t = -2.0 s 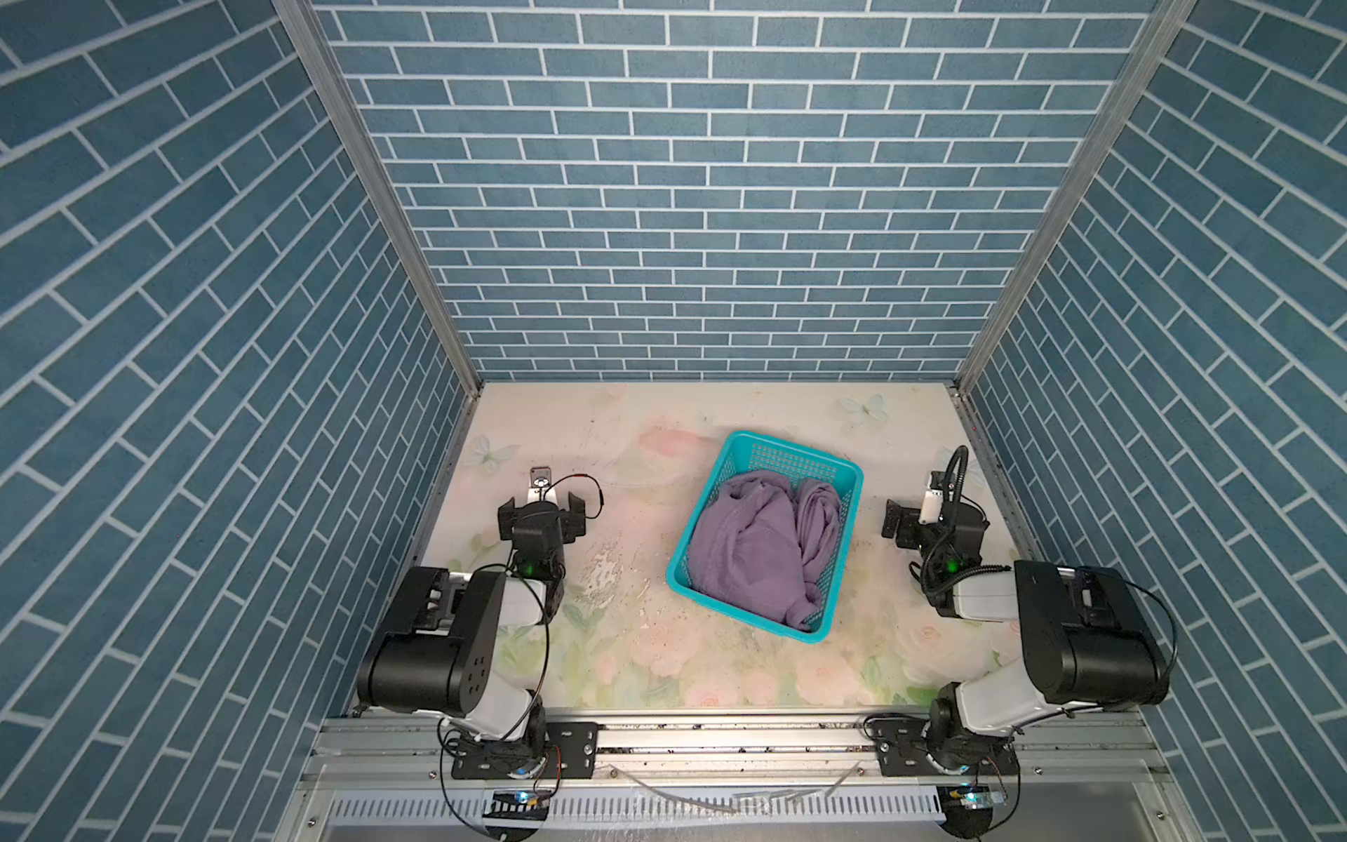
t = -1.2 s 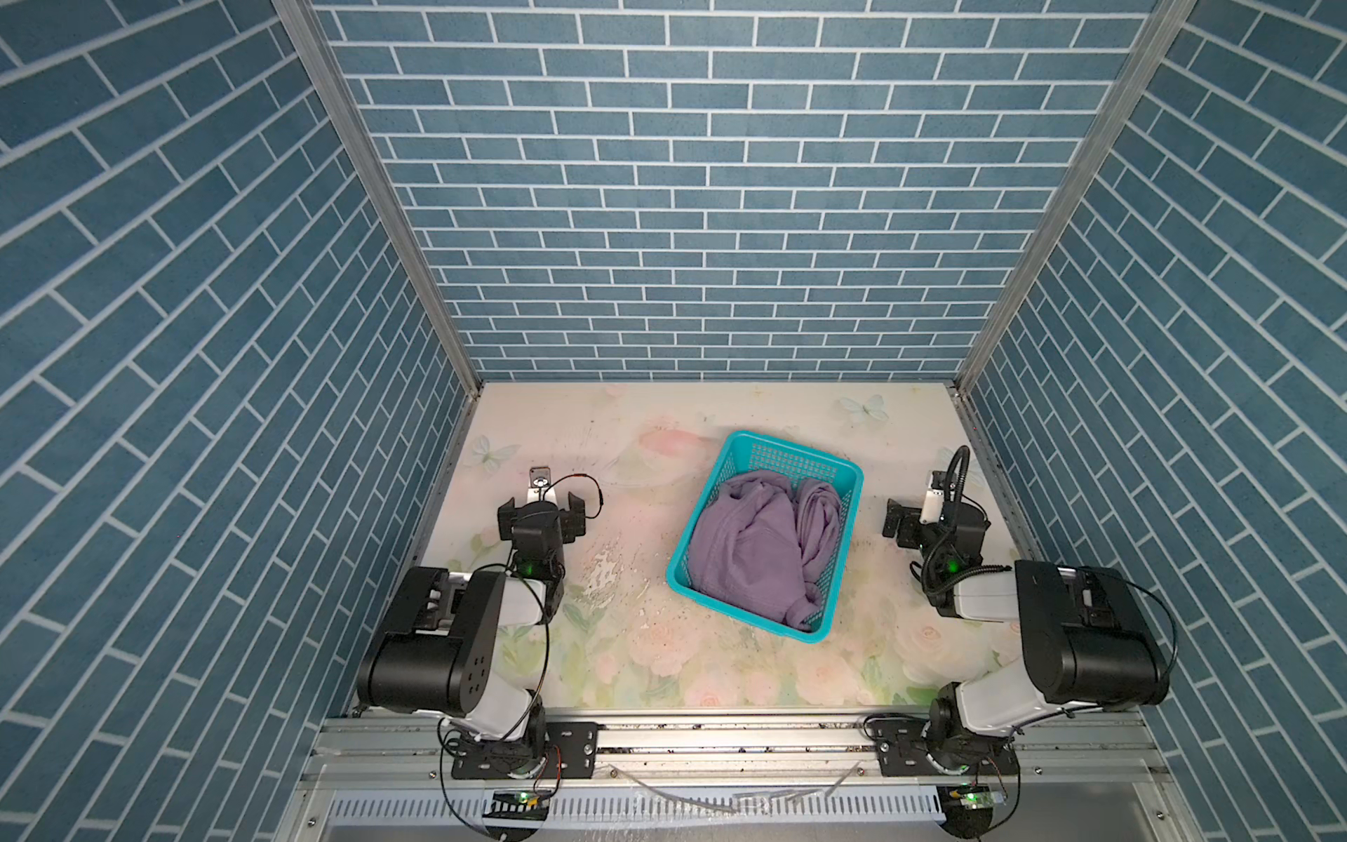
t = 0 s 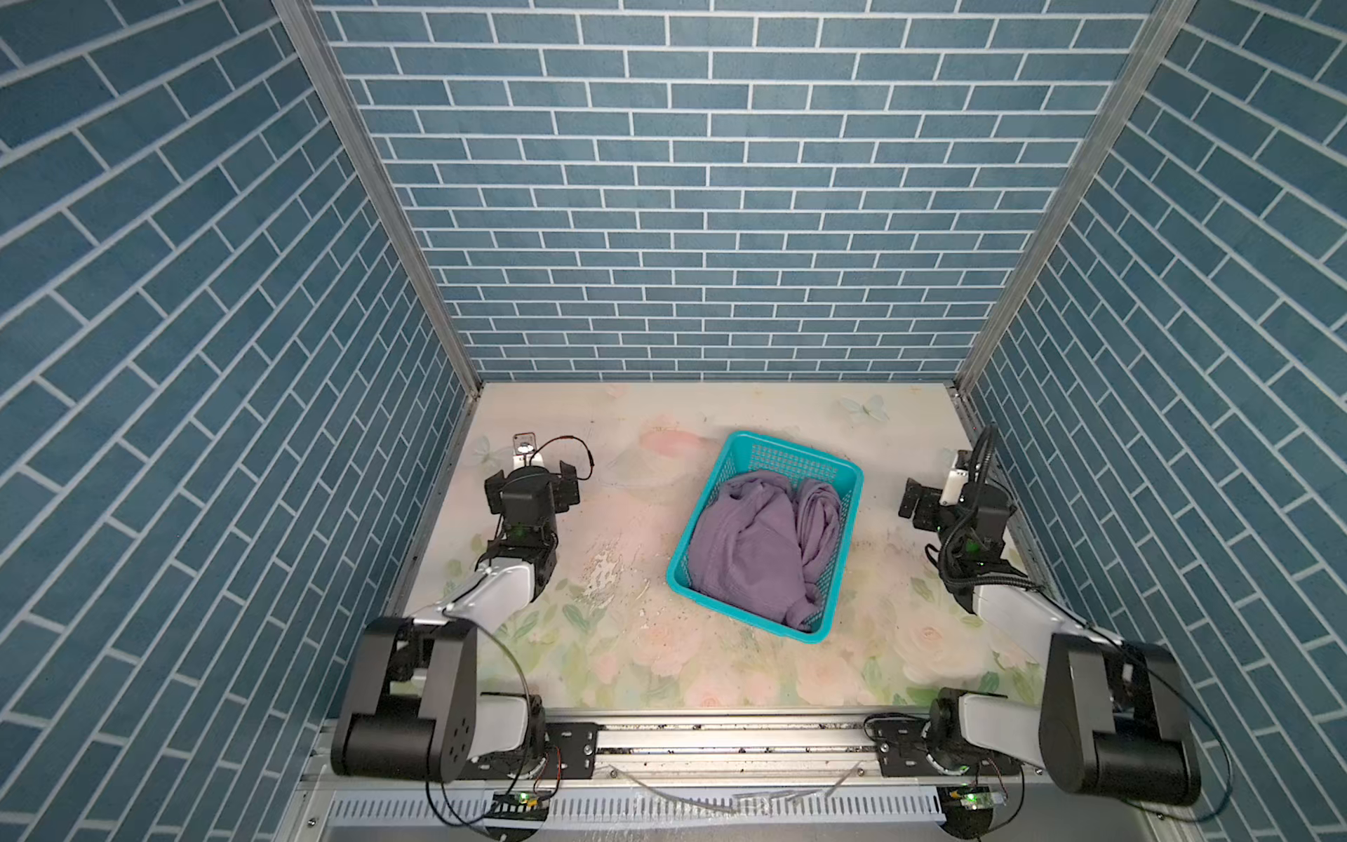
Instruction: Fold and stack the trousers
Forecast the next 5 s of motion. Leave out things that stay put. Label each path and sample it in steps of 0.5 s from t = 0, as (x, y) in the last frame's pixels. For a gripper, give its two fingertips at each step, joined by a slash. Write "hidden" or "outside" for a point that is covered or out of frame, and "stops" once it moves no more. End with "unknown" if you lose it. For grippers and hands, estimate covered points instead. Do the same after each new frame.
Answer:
purple trousers: (766, 547) (766, 547) (766, 547) (767, 542) (770, 516) (732, 453) (648, 541) (647, 564) (646, 568) (646, 568) (638, 556)
teal plastic basket: (766, 535) (766, 535) (766, 535) (767, 533) (770, 522) (781, 518) (756, 509) (756, 509) (756, 509) (758, 509) (796, 493)
robot's left gripper: (506, 472)/(560, 465) (444, 514)/(491, 469) (517, 516)/(551, 491) (557, 533)/(590, 515) (521, 552)/(567, 532) (496, 544)/(551, 521) (475, 553)/(536, 524) (534, 543)/(585, 517) (635, 533)/(683, 530) (684, 541)/(690, 541) (608, 513)/(610, 513)
robot's right gripper: (909, 481)/(961, 491) (885, 496)/(937, 508) (800, 505)/(849, 501) (751, 538)/(795, 533) (800, 458)/(803, 459) (697, 408)/(701, 406) (602, 470)/(633, 439) (766, 462)/(808, 456) (811, 496)/(845, 500) (816, 502)/(823, 504) (868, 497)/(873, 499)

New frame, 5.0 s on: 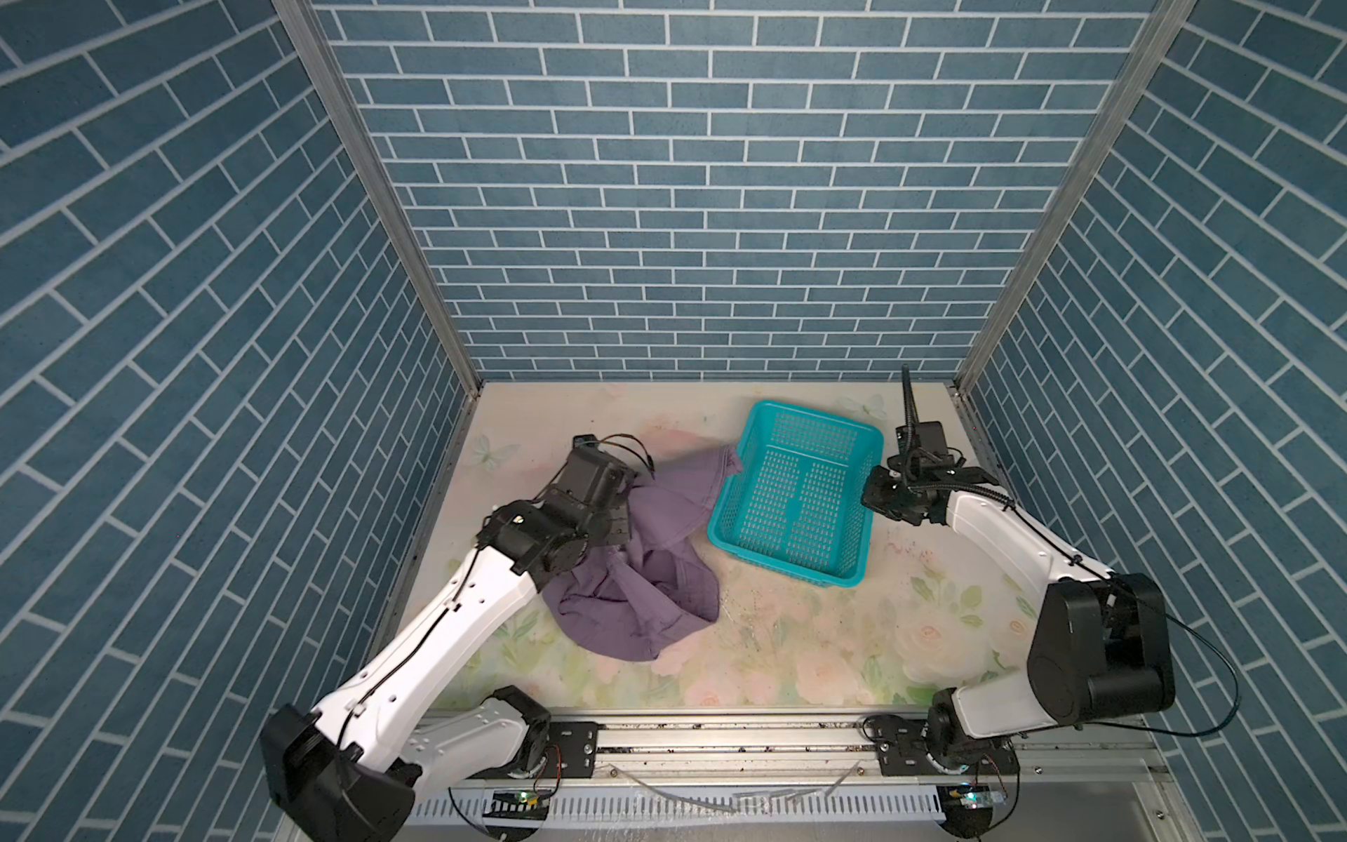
purple trousers: (638, 556) (629, 560) (621, 564) (621, 564) (621, 564) (622, 565) (653, 543) (751, 458) (685, 508) (669, 520) (669, 520)
teal plastic basket: (796, 493) (845, 484) (891, 471) (909, 434) (904, 421) (895, 404) stops
robot's left gripper: (608, 513)/(610, 513) (559, 548)/(562, 547) (579, 547)/(582, 546) (592, 544)/(595, 543) (612, 540)/(614, 539) (617, 534)/(620, 533) (662, 476)/(665, 476) (723, 359)/(726, 358) (545, 544)/(578, 528) (611, 556)/(658, 549) (694, 564)/(741, 578)
robot's right gripper: (868, 497)/(873, 499) (940, 520)/(944, 524) (947, 511)/(949, 516) (951, 470)/(952, 475) (921, 449)/(927, 472) (884, 414)/(893, 439) (875, 439)/(898, 470) (833, 487)/(871, 499) (832, 498)/(868, 509) (823, 498)/(864, 508) (889, 505)/(939, 530)

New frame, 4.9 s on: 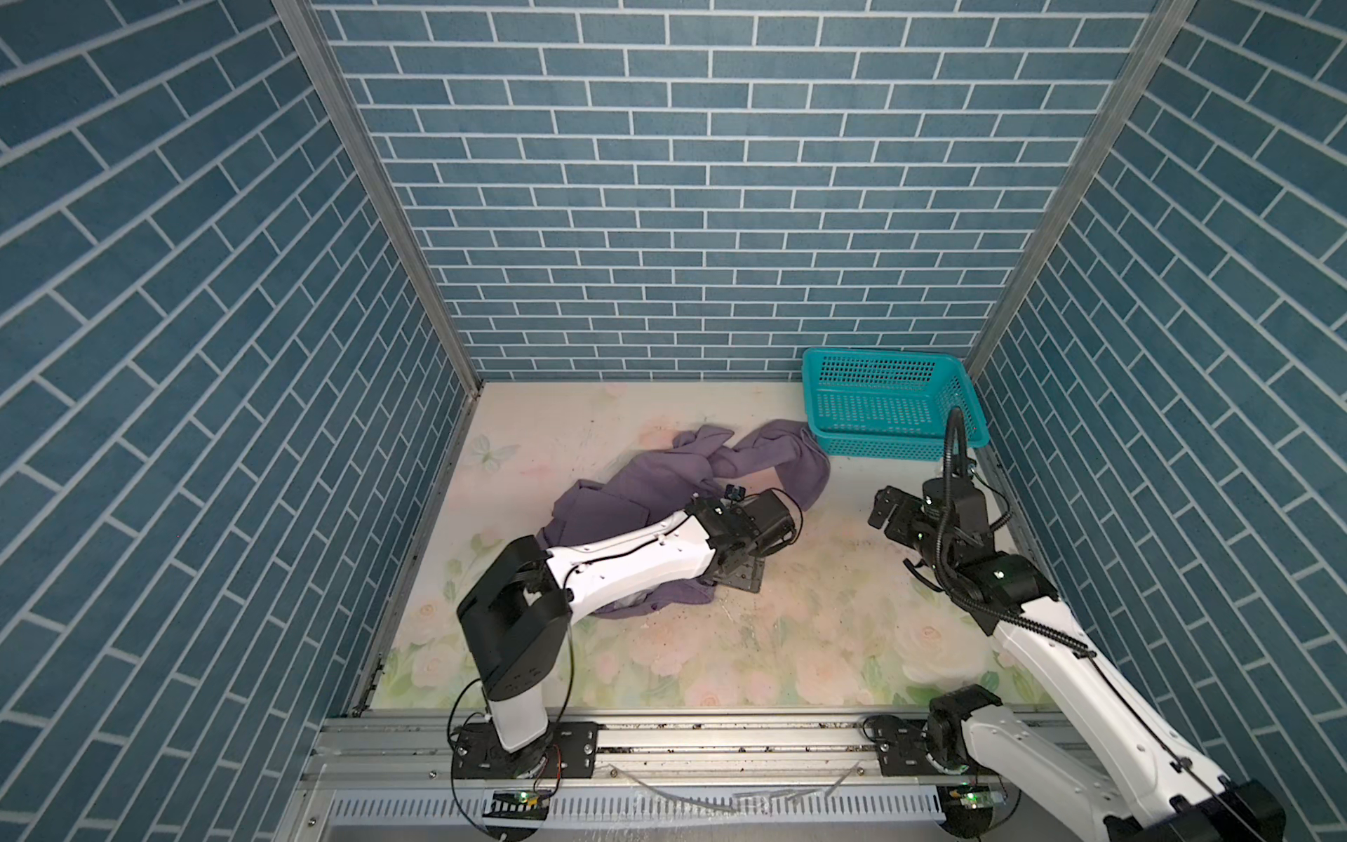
robot's left gripper: (693, 559)/(742, 572) (719, 547)/(719, 547) (685, 437)/(717, 447) (686, 543)/(724, 558) (709, 570)/(718, 573) (709, 468)/(710, 468) (586, 407)/(587, 407) (622, 399)/(623, 400) (638, 392)/(639, 392) (626, 405)/(628, 405) (621, 431)/(623, 431)
robot's right gripper: (878, 495)/(930, 517) (889, 517)/(938, 543) (872, 513)/(919, 537) (864, 518)/(910, 541) (863, 511)/(909, 534) (849, 503)/(885, 516) (732, 467)/(775, 453) (585, 602)/(617, 564) (702, 524)/(739, 505) (694, 561)/(729, 549) (723, 562)/(761, 552)

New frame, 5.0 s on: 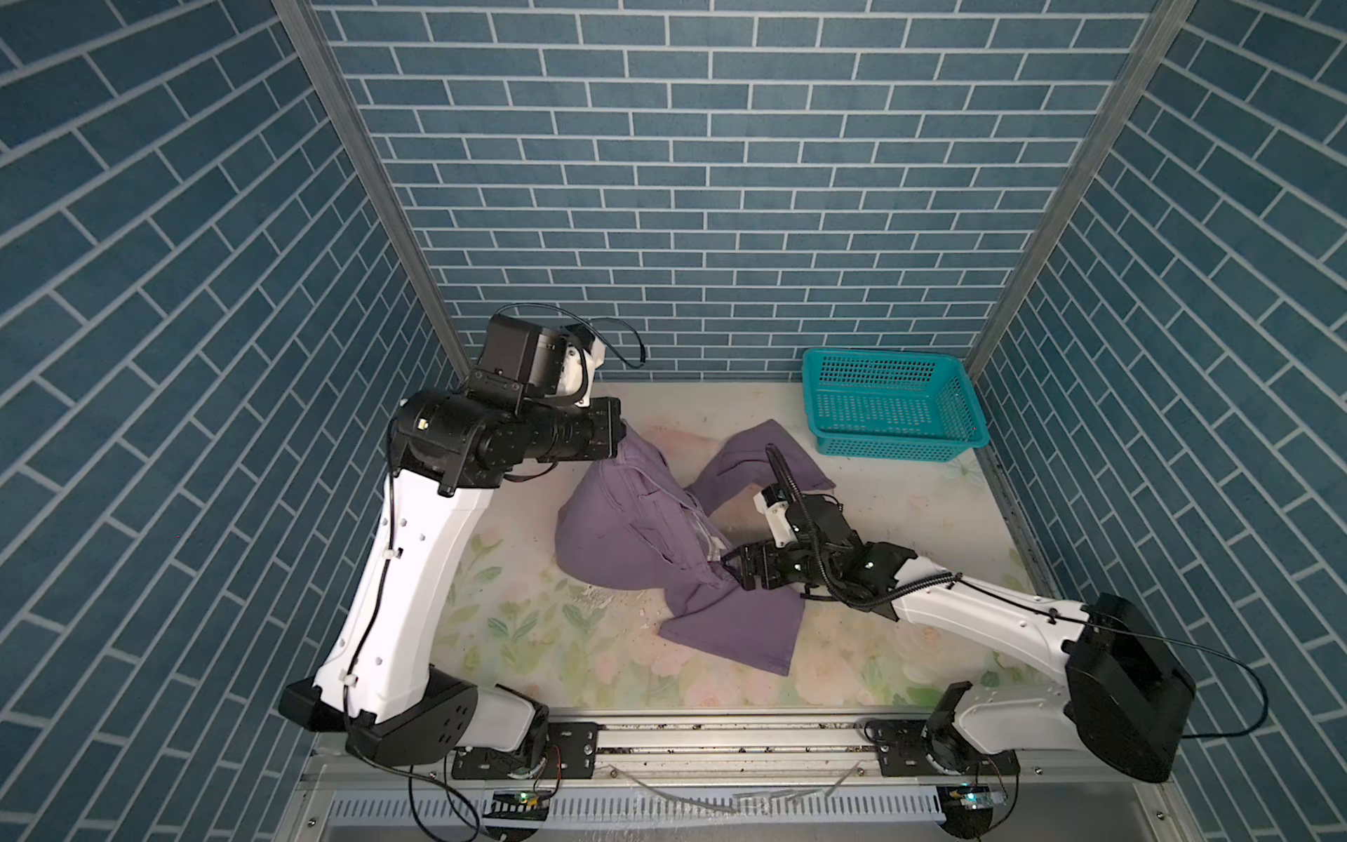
purple trousers: (688, 537) (664, 528) (640, 520) (617, 512) (636, 496) (638, 509) (728, 545) (749, 543) (734, 540) (725, 541) (719, 543)
robot's left gripper: (621, 431)/(623, 431) (600, 407)/(601, 407) (508, 408)/(510, 407) (498, 424)/(499, 423) (518, 433)/(519, 433) (532, 433)/(534, 432) (578, 457)/(579, 457) (536, 477)/(538, 477) (497, 475)/(499, 474) (524, 450)/(526, 449) (520, 454)/(521, 454)
robot's right gripper: (723, 562)/(760, 552) (759, 573)/(805, 560) (740, 593)/(771, 584) (738, 479)/(739, 479) (743, 425)/(744, 425) (776, 496)/(777, 496) (913, 543)/(914, 544) (1026, 502)/(1027, 503) (1039, 496)/(1040, 497) (912, 521)/(927, 531) (880, 506)/(910, 514)

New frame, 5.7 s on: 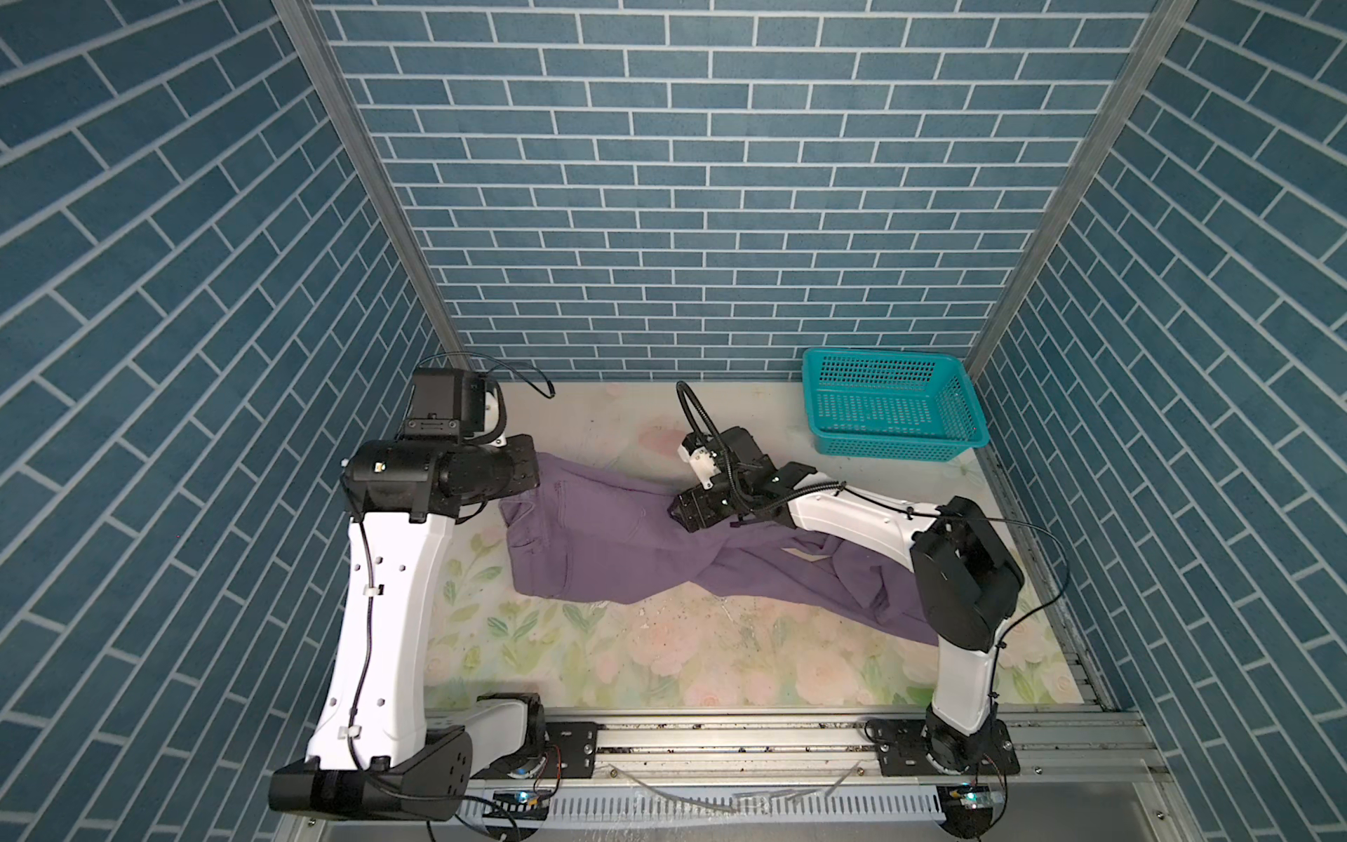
robot's left gripper: (523, 470)/(524, 470) (539, 426)/(540, 426) (534, 423)/(535, 423) (526, 486)/(533, 485) (488, 544)/(535, 526) (525, 487)/(568, 471) (565, 505)/(603, 493) (583, 445)/(583, 445) (555, 454)/(599, 441) (571, 486)/(614, 471) (599, 488)/(600, 488)
robot's right gripper: (669, 512)/(700, 496) (713, 429)/(713, 429) (728, 465)/(729, 464) (673, 606)/(678, 601) (739, 548)/(765, 538) (788, 508)/(806, 507) (786, 508)/(812, 506) (812, 497)/(840, 497) (818, 496)/(848, 496) stops

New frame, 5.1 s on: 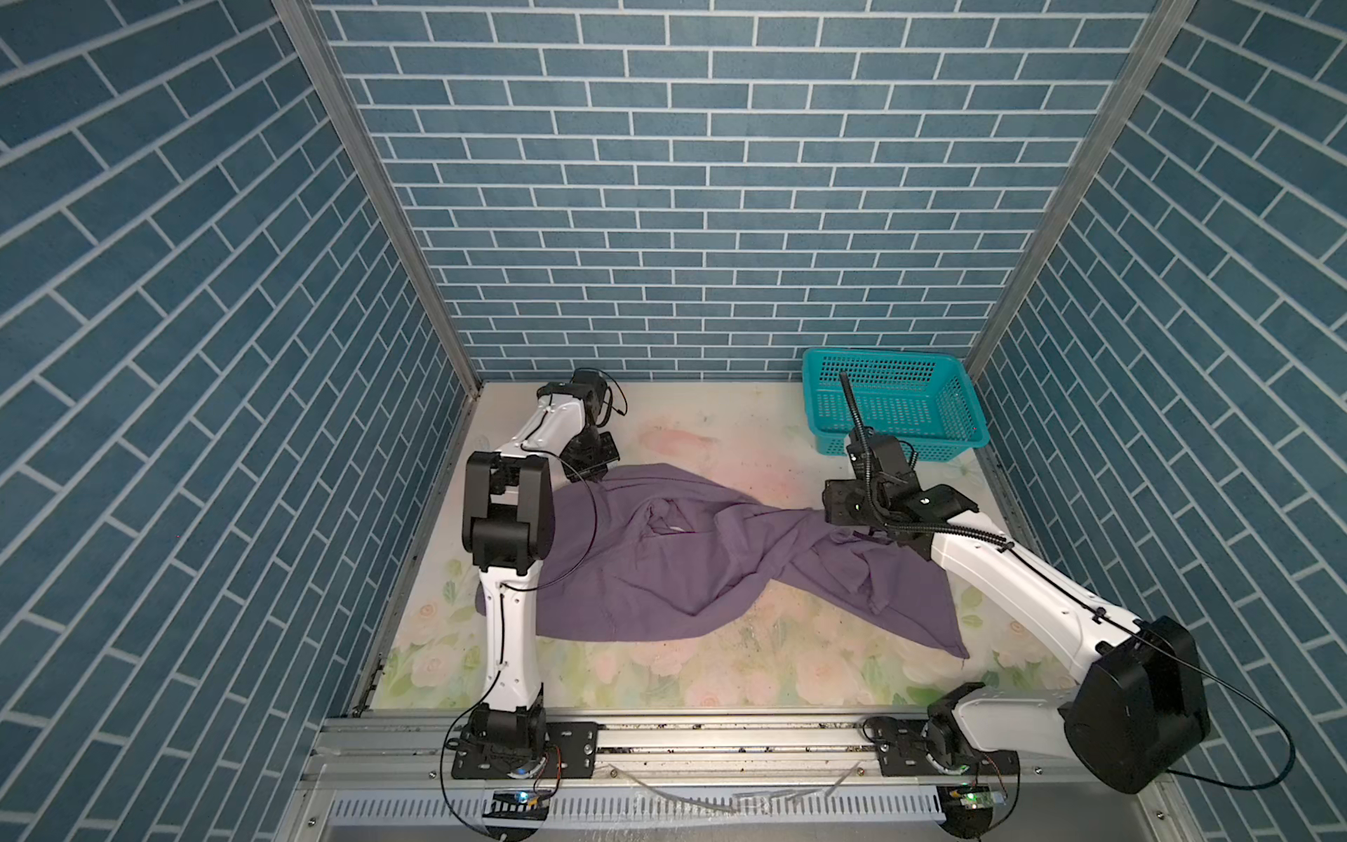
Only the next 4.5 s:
purple trousers: (695, 562) (706, 535) (730, 541) (724, 543) (698, 547) (680, 537) (723, 450) (731, 482) (758, 534) (815, 549)
robot's left gripper: (598, 478)/(599, 477) (575, 396)/(576, 396) (540, 522)/(541, 521) (527, 517)/(528, 517) (525, 485)/(526, 484) (522, 451)/(523, 451) (590, 348)/(591, 348) (612, 470)/(613, 470) (635, 577)/(652, 568) (641, 552)/(679, 538)
robot's right gripper: (824, 496)/(855, 496) (826, 494)/(864, 495) (795, 517)/(824, 518) (687, 502)/(714, 486) (617, 518)/(636, 495) (636, 490)/(637, 489) (768, 356)/(769, 355) (776, 493)/(776, 492) (860, 519)/(861, 519) (943, 545)/(944, 546)

